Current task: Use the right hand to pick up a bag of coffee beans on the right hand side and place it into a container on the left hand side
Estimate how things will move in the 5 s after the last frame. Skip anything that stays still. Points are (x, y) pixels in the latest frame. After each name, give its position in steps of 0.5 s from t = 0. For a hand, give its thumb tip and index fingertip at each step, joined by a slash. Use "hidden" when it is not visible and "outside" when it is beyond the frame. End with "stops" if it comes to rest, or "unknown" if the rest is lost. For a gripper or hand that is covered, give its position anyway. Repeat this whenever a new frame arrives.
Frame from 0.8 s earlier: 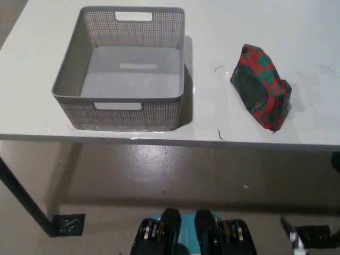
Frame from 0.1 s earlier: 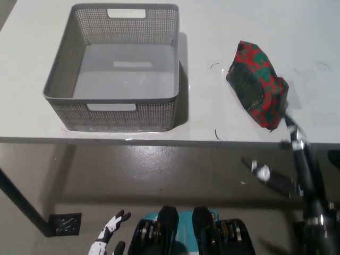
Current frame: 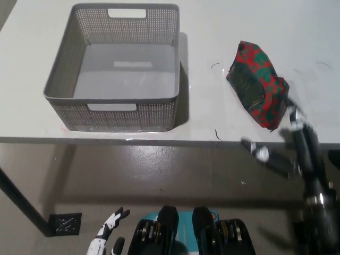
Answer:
red and green coffee bag: (260, 86) (260, 86) (260, 86) (260, 86) (260, 86) (260, 86) (259, 87) (256, 82) (254, 71) (231, 46) (175, 10)
left hand: (122, 239)/(122, 209) (121, 247)/(121, 219) (116, 253)/(116, 237) (112, 254)/(112, 245) (111, 254)/(111, 243) (112, 254)/(112, 242) (112, 254)/(111, 241) (109, 254)/(111, 240) (106, 249)/(111, 224) (109, 239)/(114, 211) (117, 241)/(122, 217)
right hand: (243, 141)/(283, 97) (227, 84)/(260, 31) (228, 46)/(254, 2) (243, 48)/(265, 13) (251, 67)/(272, 34) (252, 85)/(273, 56) (248, 104)/(270, 76) (247, 97)/(268, 67) (247, 80)/(267, 50) (224, 53)/(246, 18) (164, 10)/(188, 1)

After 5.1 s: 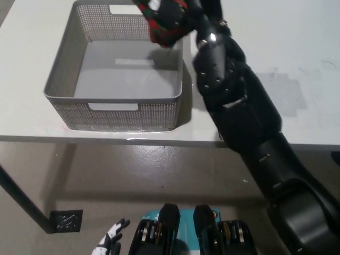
red and green coffee bag: (161, 2) (145, 11) (137, 51) (135, 68) stops
left hand: (118, 244)/(123, 219) (123, 247)/(129, 224) (138, 242)/(144, 217) (145, 239)/(151, 215) (141, 237)/(147, 214) (132, 235)/(138, 212) (123, 234)/(129, 213) (117, 231)/(123, 209) (116, 213)/(121, 186) (120, 199)/(122, 172) (123, 195)/(122, 170)
right hand: (149, 0)/(173, 0) (135, 7)/(156, 0) (152, 32)/(173, 0) (176, 33)/(207, 0) (214, 73)/(249, 25) (244, 173)/(280, 118) (248, 241)/(280, 194) (245, 254)/(276, 209) (247, 241)/(284, 194) (246, 226)/(286, 180) (242, 222)/(281, 177)

